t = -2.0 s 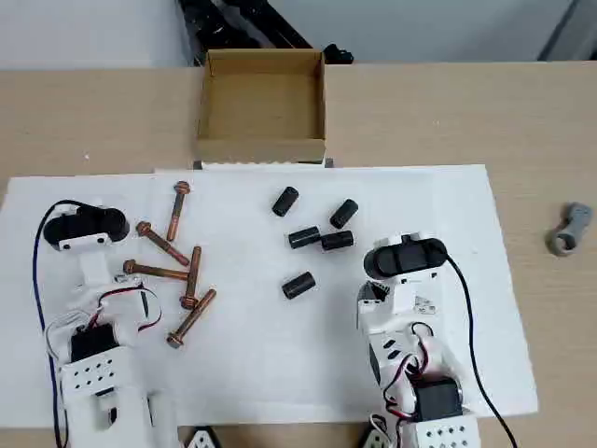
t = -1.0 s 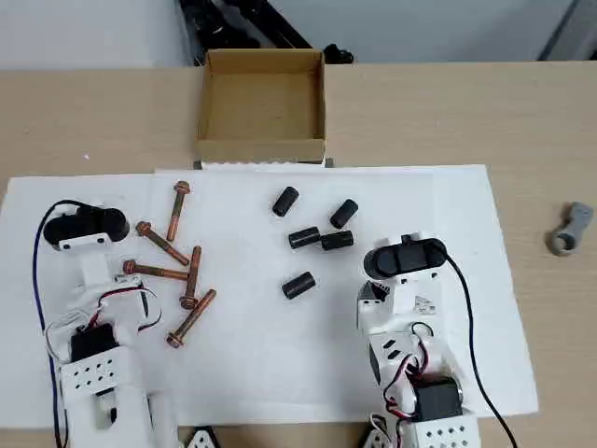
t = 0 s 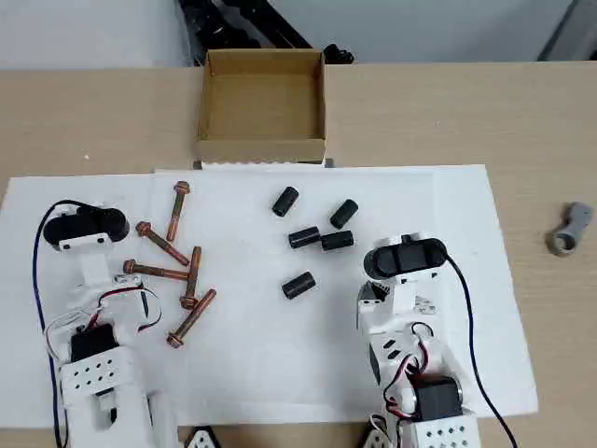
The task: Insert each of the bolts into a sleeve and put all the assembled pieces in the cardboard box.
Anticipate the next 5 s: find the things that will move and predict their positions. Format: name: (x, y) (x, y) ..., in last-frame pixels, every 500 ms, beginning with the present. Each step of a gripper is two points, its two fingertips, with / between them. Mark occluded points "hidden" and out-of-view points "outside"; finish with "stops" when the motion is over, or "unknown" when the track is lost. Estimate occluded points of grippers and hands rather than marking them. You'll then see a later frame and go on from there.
left gripper: (111, 263)/(120, 262) (111, 263)/(120, 262) (111, 263)/(120, 262) (111, 263)/(120, 262) (111, 263)/(120, 262) (111, 263)/(120, 262) (112, 259)/(122, 258) (116, 250)/(126, 249) (119, 240)/(129, 239) (124, 220)/(139, 219) (142, 199)/(173, 199)
right gripper: (369, 266)/(380, 263) (369, 266)/(380, 263) (369, 266)/(380, 263) (369, 266)/(380, 263) (369, 266)/(380, 263) (369, 266)/(380, 263) (369, 265)/(379, 262) (368, 261)/(378, 258) (366, 257)/(377, 253) (364, 244)/(374, 240) (362, 228)/(373, 226)

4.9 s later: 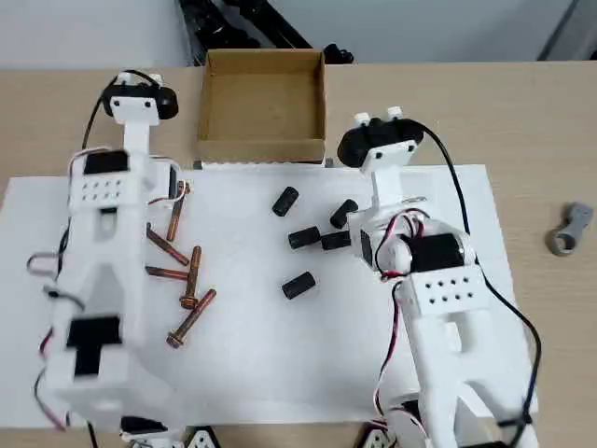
copper flange bolt: (177, 210) (174, 210) (177, 210) (179, 208) (171, 210) (130, 240) (117, 277) (115, 287) stops
left gripper: (140, 199)/(171, 199) (152, 200)/(183, 198) (165, 200)/(186, 200) (171, 198)/(186, 198) (165, 200)/(176, 200) (123, 229)/(135, 229) (109, 264)/(122, 263) (108, 273)/(121, 273) stops
right gripper: (363, 229)/(373, 226) (360, 228)/(370, 225) (360, 228)/(370, 225) (356, 218)/(378, 217) (341, 202)/(377, 204) (292, 190)/(326, 198) (265, 195)/(302, 207) (259, 200)/(298, 213) (258, 198)/(300, 212) (258, 193)/(300, 207) (261, 191)/(301, 206)

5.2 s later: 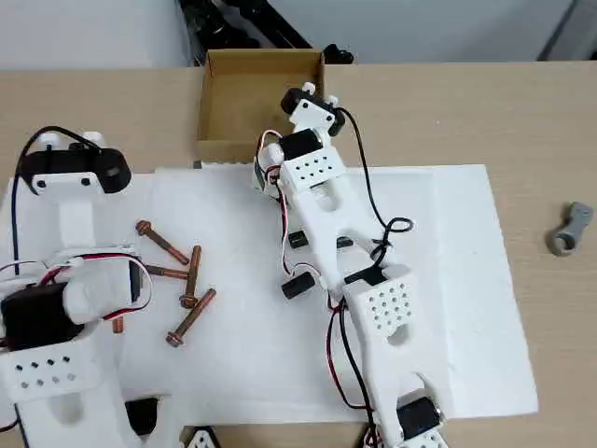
copper flange bolt: (115, 288) (115, 288) (115, 288) (114, 282) (113, 272) (117, 243) (158, 187) (233, 154) (299, 150) (322, 145) (311, 134)
black sleeve: hidden hidden (287, 202) (311, 127) (359, 94) (457, 198) (380, 193) (349, 204) (330, 214) (321, 213) (318, 210)
left gripper: (107, 274)/(120, 273) (107, 274)/(120, 273) (107, 274)/(120, 273) (106, 266)/(120, 265) (104, 253)/(118, 252) (106, 222)/(122, 220) (143, 163)/(164, 163) (215, 129)/(237, 131) (284, 122)/(306, 126) (311, 117)/(332, 122) (299, 106)/(320, 109)
right gripper: (263, 190)/(302, 206) (275, 194)/(296, 204) (275, 202)/(298, 204) (299, 141)/(326, 138) (343, 119)/(378, 110) (429, 220)/(474, 210) (364, 207)/(392, 201) (336, 216)/(361, 210) (319, 225)/(342, 218) (310, 224)/(334, 217) (307, 222)/(330, 214)

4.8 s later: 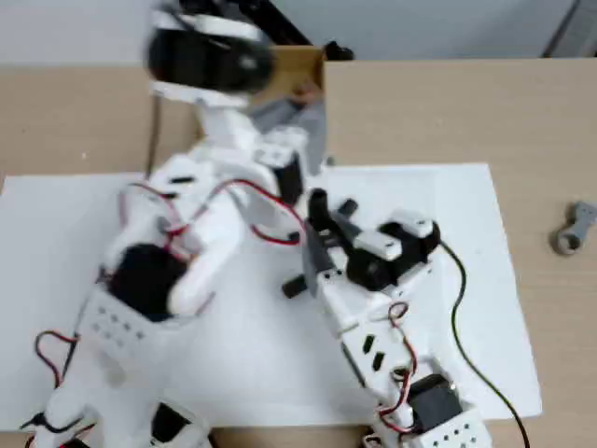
copper flange bolt: (309, 132) (315, 138) (319, 147) (307, 151) (311, 169) (316, 187) (321, 198) (329, 169) (324, 102) (292, 71) (288, 78)
black sleeve: (318, 210) (318, 210) (318, 211) (314, 211) hidden hidden hidden (328, 168) (323, 101) (290, 69) (287, 76)
left gripper: (296, 103)/(317, 106) (304, 110)/(325, 114) (309, 118)/(329, 121) (293, 122)/(313, 126) (298, 145)/(320, 149) (303, 167)/(326, 171) (291, 182)/(314, 186) (218, 171)/(243, 173) (113, 158)/(144, 160) (103, 217)/(129, 220) (87, 257)/(110, 257)
right gripper: (307, 222)/(330, 214) (307, 222)/(330, 214) (307, 223)/(330, 215) (303, 223)/(326, 215) (306, 222)/(329, 215) (308, 222)/(331, 215) (313, 215)/(336, 209) (317, 178)/(343, 172) (308, 113)/(335, 107) (279, 81)/(302, 76) (278, 86)/(299, 81)

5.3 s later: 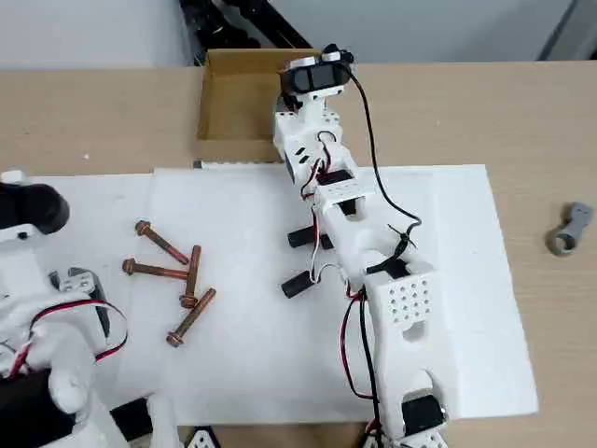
copper flange bolt: (289, 93) (296, 115) hidden (298, 117) stops
black sleeve: (288, 91) (296, 113) hidden (298, 116) stops
copper flange bolt: (162, 243) (162, 243) (162, 243) (162, 243) (162, 243) (162, 243) (159, 243) (146, 230) (129, 197) (125, 192) (125, 192)
left gripper: (53, 274)/(76, 271) (71, 274)/(99, 257) (86, 270)/(117, 247) (122, 246)/(155, 222) (136, 251)/(164, 226) (142, 257)/(164, 234) (143, 250)/(160, 233) (133, 229)/(146, 218) (116, 192)/(129, 183) (112, 187)/(124, 177) (112, 187)/(124, 177)
right gripper: (280, 98)/(300, 94) (288, 105)/(311, 105) (296, 123)/(320, 123) (293, 132)/(318, 132) (293, 138)/(318, 138) (293, 141)/(318, 141) (297, 154)/(323, 157) (307, 181)/(335, 190) (319, 198)/(351, 212) (315, 198)/(353, 219) (331, 200)/(362, 219)

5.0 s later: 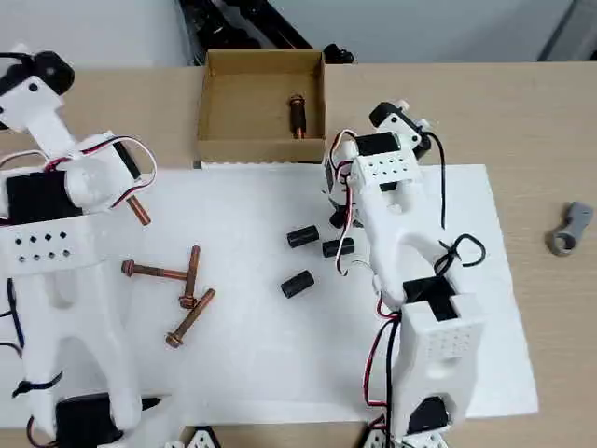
copper flange bolt: (125, 192) (125, 192) (125, 192) (118, 184) (118, 150) (190, 128) (276, 135) (317, 139) (322, 143) (324, 155) (327, 167)
black sleeve: (343, 214) (345, 215) (346, 215) (340, 210) hidden (362, 233) (322, 225) (320, 214) hidden hidden hidden
left gripper: (112, 187)/(124, 177) (112, 187)/(124, 177) (112, 187)/(124, 177) (105, 173)/(119, 166) (102, 135)/(119, 129) (177, 107)/(198, 106) (263, 109)/(286, 112) (306, 111)/(329, 116) (312, 116)/(335, 121) (317, 128)/(339, 134) (321, 141)/(344, 146)
right gripper: (331, 200)/(362, 219) (327, 203)/(361, 220) (328, 204)/(357, 217) (332, 202)/(357, 210) (354, 209)/(378, 211) (348, 242)/(373, 237) (310, 231)/(331, 217) (307, 220)/(329, 200) (312, 221)/(335, 200) (313, 224)/(336, 204) (315, 227)/(337, 208)

